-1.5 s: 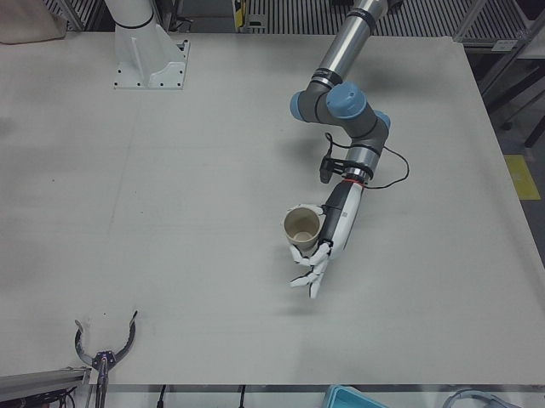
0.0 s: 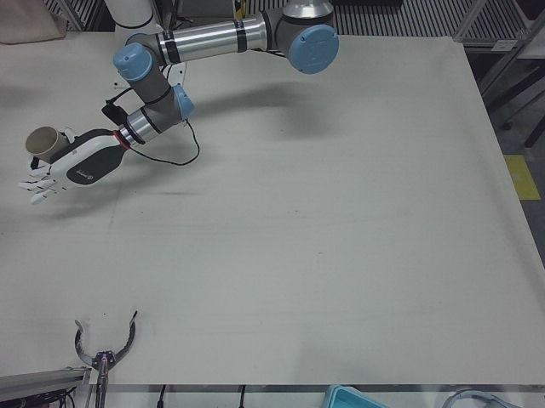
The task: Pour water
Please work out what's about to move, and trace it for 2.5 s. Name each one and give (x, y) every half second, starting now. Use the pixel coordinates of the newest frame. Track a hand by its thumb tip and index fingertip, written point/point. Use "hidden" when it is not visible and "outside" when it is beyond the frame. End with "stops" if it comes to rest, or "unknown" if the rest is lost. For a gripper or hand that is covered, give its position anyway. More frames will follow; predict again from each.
brown cup: (48, 145) (46, 143) (69, 156) (130, 190) (195, 220) (278, 228)
right robot hand: (55, 132)/(32, 160) (54, 131)/(30, 159) (75, 142)/(54, 172) (131, 171)/(115, 207) (191, 199)/(182, 238) (266, 209)/(269, 247)

